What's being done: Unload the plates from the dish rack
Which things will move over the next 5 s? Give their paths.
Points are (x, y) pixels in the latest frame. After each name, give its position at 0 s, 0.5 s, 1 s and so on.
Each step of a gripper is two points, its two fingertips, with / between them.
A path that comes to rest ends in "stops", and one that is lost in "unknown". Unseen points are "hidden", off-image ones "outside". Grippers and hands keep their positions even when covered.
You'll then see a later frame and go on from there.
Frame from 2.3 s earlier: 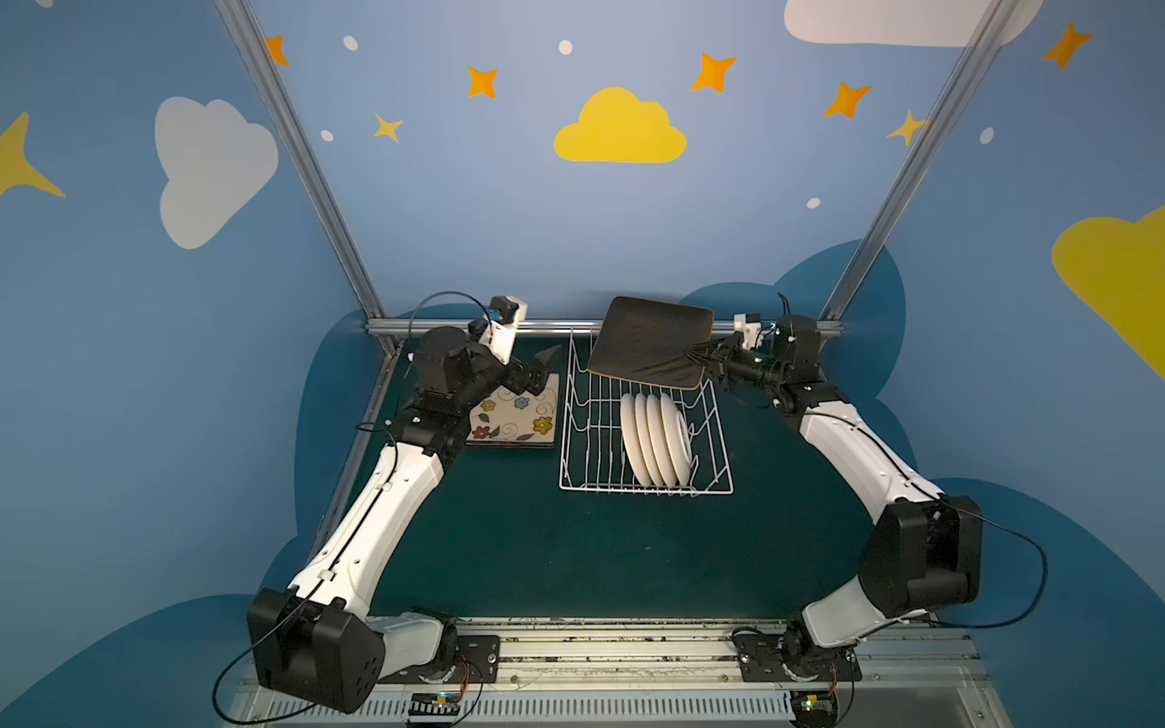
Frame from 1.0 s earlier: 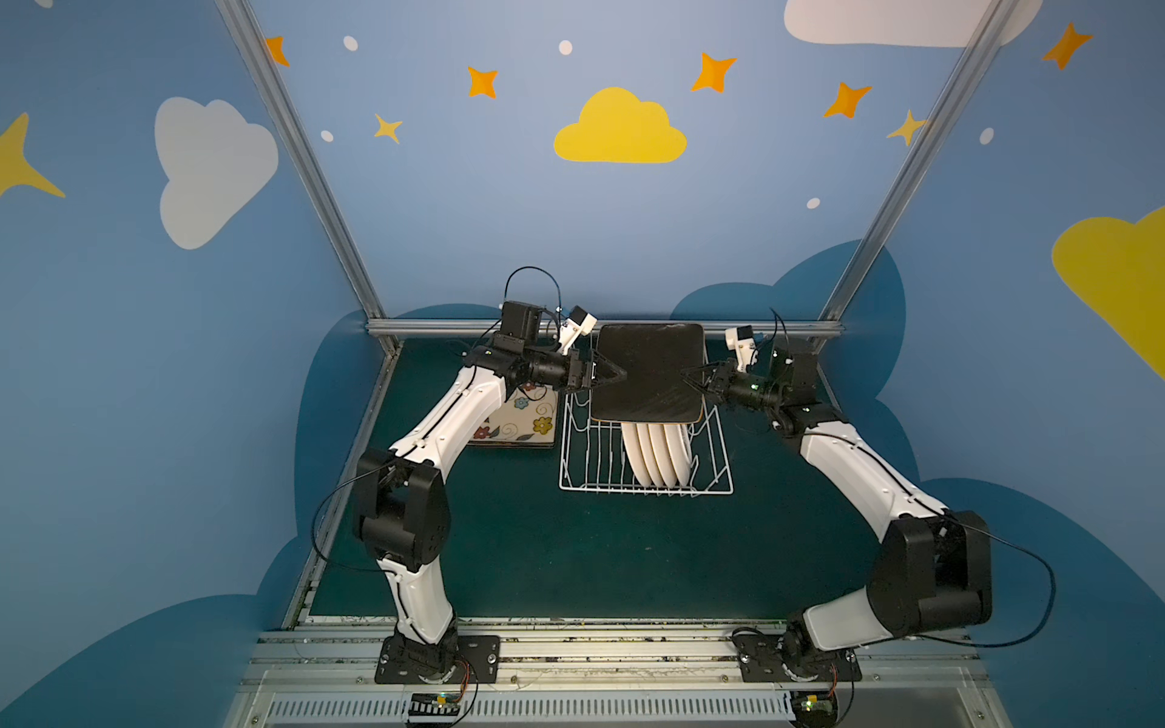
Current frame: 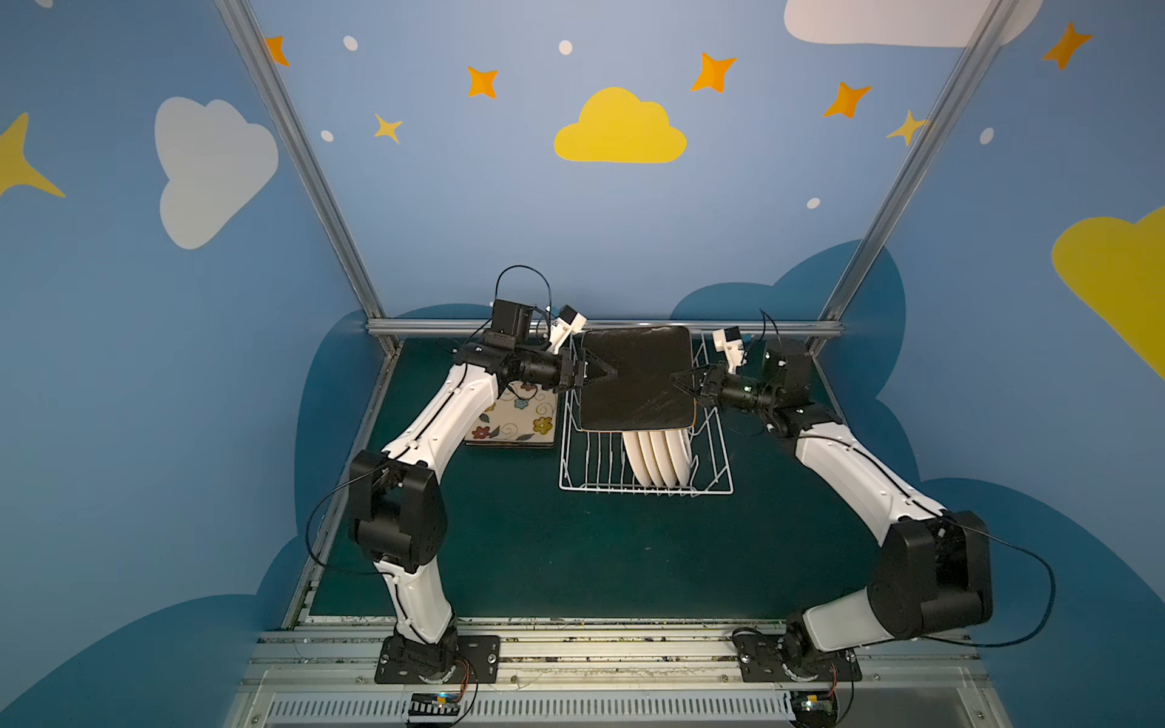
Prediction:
black square plate: (637, 379) (637, 374) (637, 371) (632, 367) (612, 356) (556, 360) (533, 368) (515, 376) (503, 384) stops
robot's left gripper: (595, 379)/(615, 375) (608, 381)/(616, 378) (611, 381)/(614, 379) (607, 377)/(610, 375) (587, 368)/(590, 365) (526, 360)/(531, 359) (481, 374)/(487, 374) (472, 391)/(478, 391) (482, 382)/(487, 382) (488, 392)/(492, 391) (487, 392)/(492, 391)
robot's right gripper: (671, 376)/(672, 377) (668, 370)/(668, 372) (670, 368)/(671, 370) (670, 367)/(672, 371) (674, 358)/(685, 377) (684, 364)/(706, 372) (666, 380)/(690, 375) (647, 388)/(671, 383) (640, 386)/(663, 382) (634, 383)/(657, 381) (628, 382)/(650, 380)

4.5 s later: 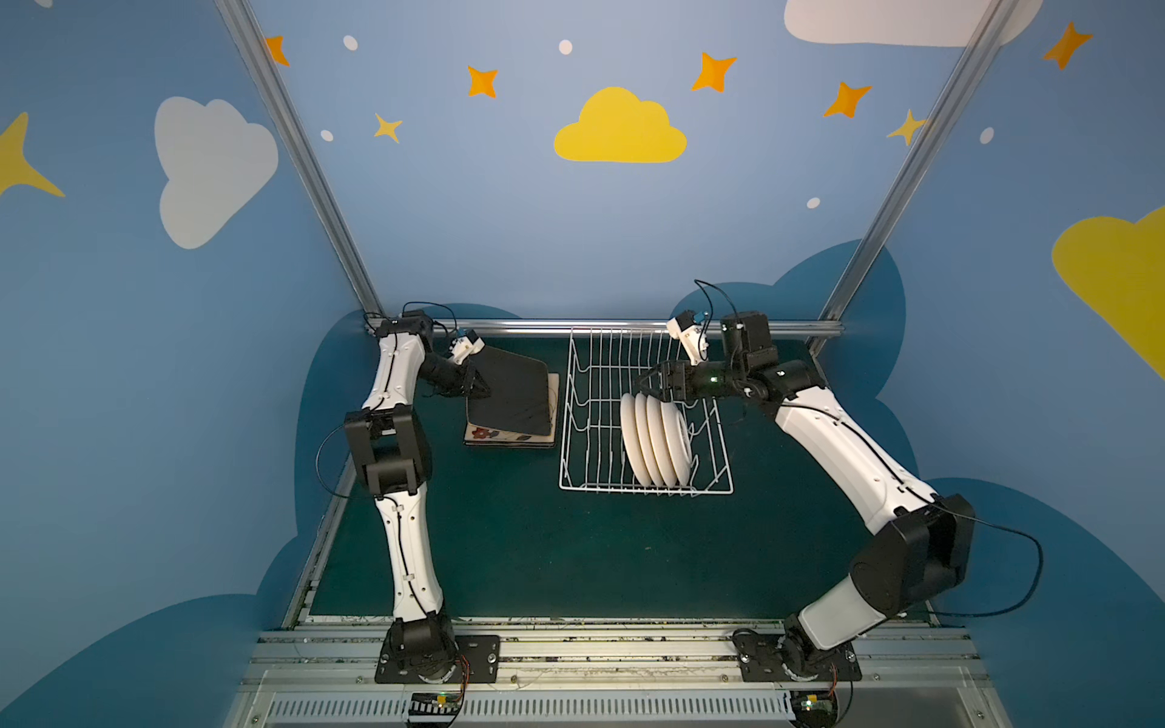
robot's left gripper: (487, 392)/(491, 391) (487, 391)/(492, 391) (489, 396)/(493, 395) (488, 400)/(493, 399) (479, 407)/(489, 406) (471, 405)/(487, 404) (459, 382)/(487, 382) (498, 362)/(530, 361) (550, 389)/(579, 389) (601, 423)/(624, 423) (619, 431)/(632, 429)
robot's right gripper: (635, 383)/(658, 380) (628, 382)/(650, 381) (623, 387)/(645, 385) (620, 391)/(643, 389) (615, 393)/(639, 390) (614, 393)/(638, 389) (621, 393)/(646, 387) (633, 394)/(660, 386) (648, 400)/(678, 392) (668, 415)/(699, 413) (680, 415)/(712, 416)

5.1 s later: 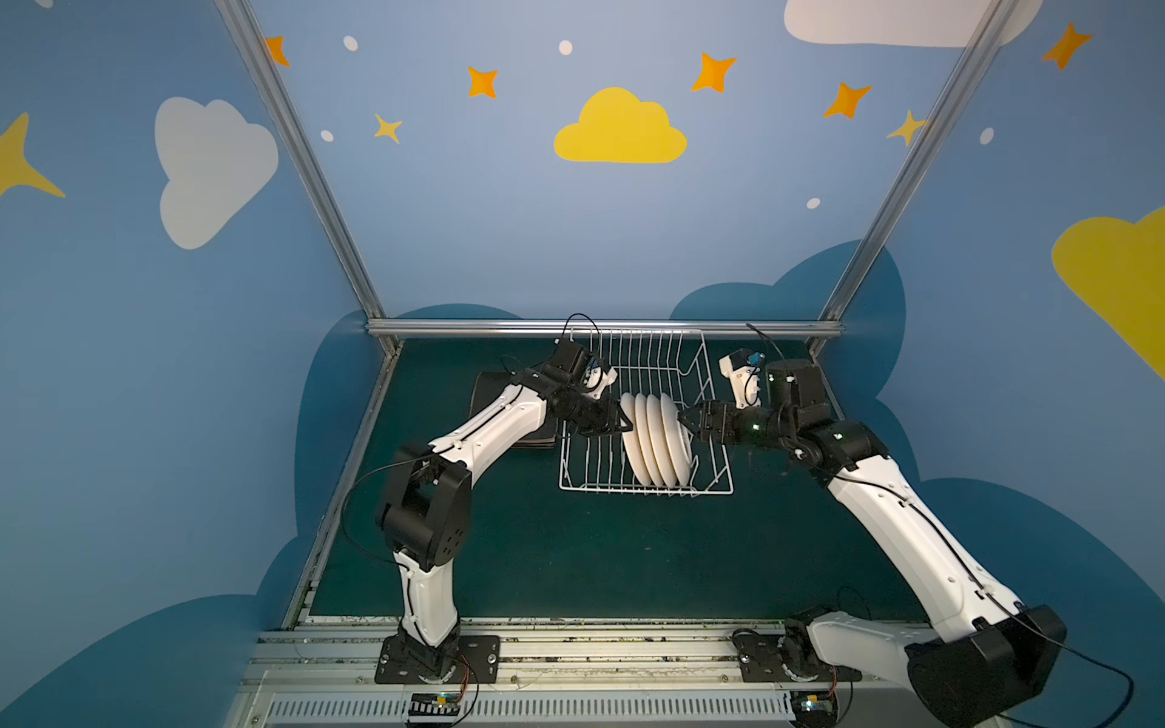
round plate with orange sunburst: (633, 439) (634, 438) (638, 436) (642, 434) (646, 430) (646, 428) (646, 414) (635, 388) (623, 365) (615, 343) (608, 320)
robot's left gripper: (621, 430)/(632, 428) (633, 427)/(636, 426) (641, 424)/(642, 424) (645, 420)/(646, 420) (649, 414)/(649, 414) (649, 413)/(649, 413) (647, 398)/(648, 398) (637, 371)/(638, 370) (625, 363)/(626, 363) (621, 339)/(622, 339) (610, 344)/(611, 345)
robot's right gripper: (680, 416)/(712, 416) (686, 413)/(718, 412) (689, 411)/(721, 411) (689, 409)/(721, 409) (689, 409)/(722, 409) (689, 406)/(721, 407) (689, 403)/(721, 404) (689, 401)/(720, 403) (689, 399)/(720, 401) (689, 395)/(720, 399) (690, 374)/(715, 382)

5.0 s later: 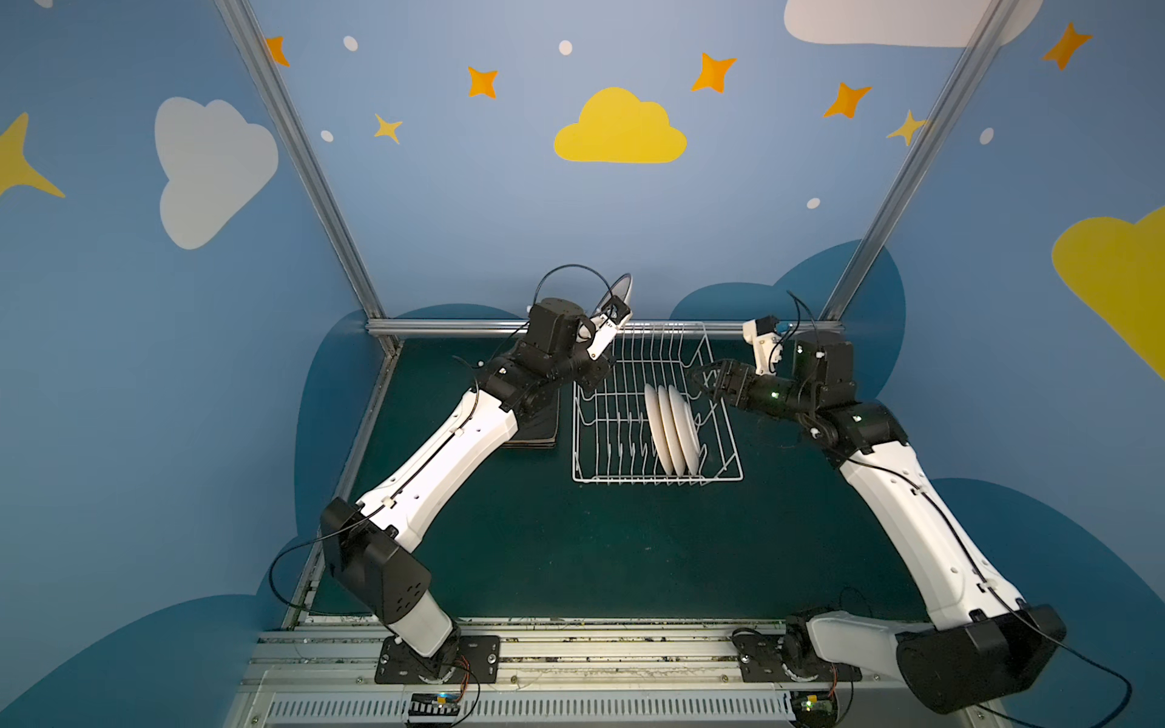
round plate with orange sunburst: (608, 320) (617, 342) (632, 358) (638, 365) (646, 361) (651, 358) (647, 363) (642, 367) (638, 369) (630, 372) (616, 417)
robot's left gripper: (610, 344)/(611, 345) (613, 382)/(613, 383) (622, 392)/(622, 393) (627, 396)/(626, 397) (625, 373)/(623, 413) (549, 338)/(582, 378) (567, 349)/(588, 360) (604, 368)/(618, 370) (608, 373)/(613, 374) (605, 372)/(606, 372) (585, 391)/(586, 391)
robot's right gripper: (690, 374)/(715, 382) (680, 353)/(698, 368) (667, 357)/(679, 369) (666, 373)/(669, 377) (667, 375)/(668, 376) (687, 364)/(688, 365) (682, 372)/(683, 373) (676, 374)/(677, 375) (668, 378)/(669, 378) (664, 378)/(667, 379) (675, 376)/(696, 382)

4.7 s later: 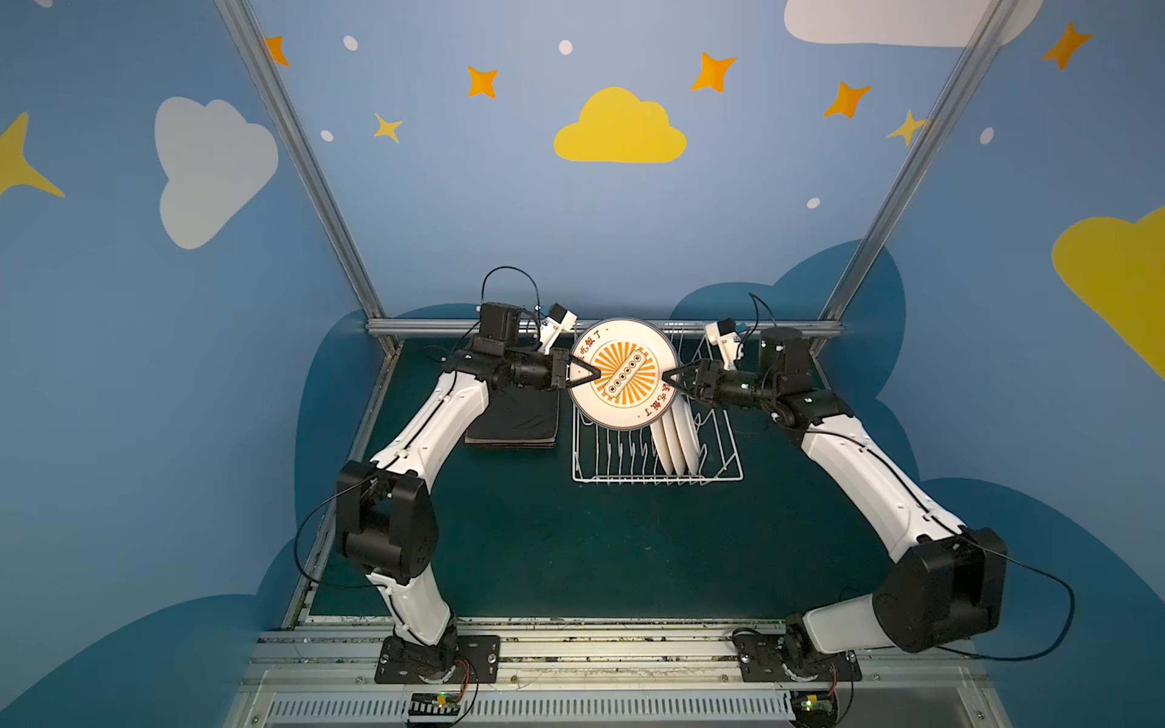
round plate with orange sunburst: (624, 373) (611, 447) (597, 520) (600, 535) stops
robot's left gripper: (598, 374)/(599, 374) (579, 422)/(580, 422) (573, 517)/(574, 517) (575, 546)/(577, 546) (580, 545)/(583, 543) (572, 544)/(584, 539) (563, 525)/(586, 514) (540, 513)/(576, 502) (529, 447)/(567, 443) (566, 401)/(602, 401) (613, 410)/(638, 404)
robot's right gripper: (665, 375)/(674, 382) (684, 381)/(708, 383) (689, 396)/(714, 395) (689, 399)/(716, 399) (691, 398)/(718, 398) (691, 398)/(719, 398) (691, 398)/(719, 398) (692, 397)/(721, 398) (692, 395)/(721, 396) (692, 401)/(723, 399) (696, 412)/(728, 408)

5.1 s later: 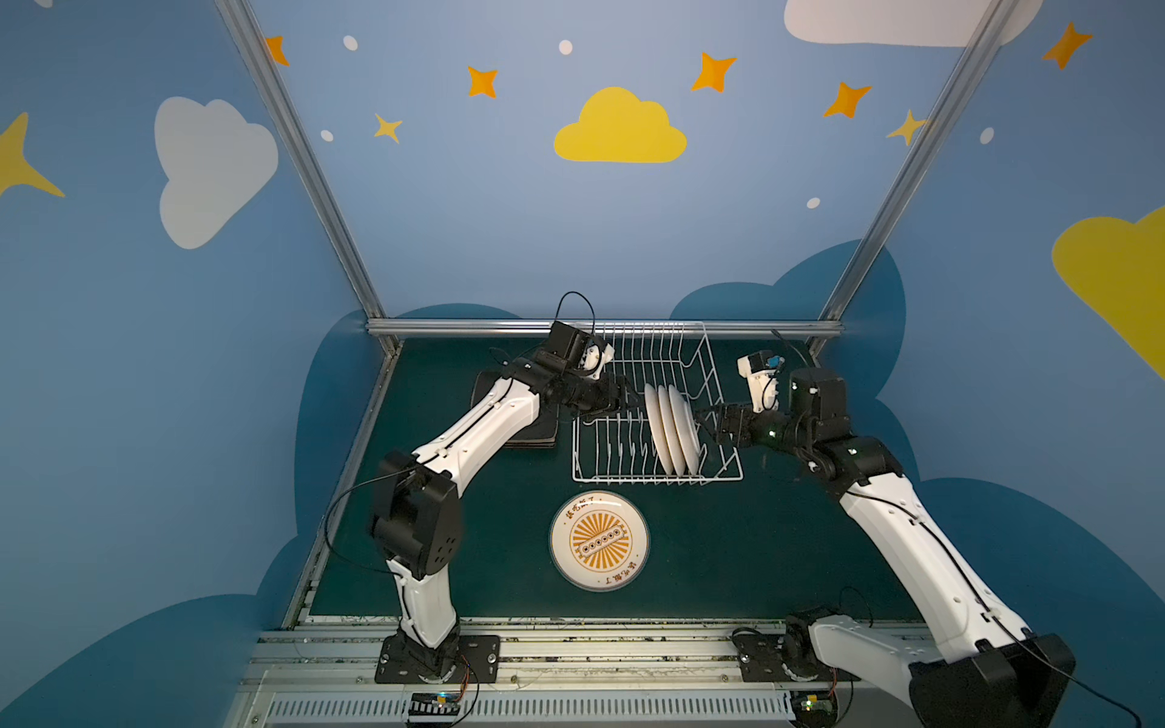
white round plate: (657, 430) (657, 430) (657, 430) (657, 430) (658, 430) (660, 428) (661, 428) (660, 424) (658, 418) (652, 403) (638, 394)
robot's left gripper: (618, 410)/(643, 404) (639, 412)/(656, 408) (644, 412)/(657, 409) (651, 412)/(659, 409) (658, 407)/(660, 406) (662, 405)/(663, 404) (662, 401)/(663, 401) (661, 399)/(662, 398) (661, 394)/(663, 393) (654, 380)/(655, 379) (643, 376)/(644, 375)

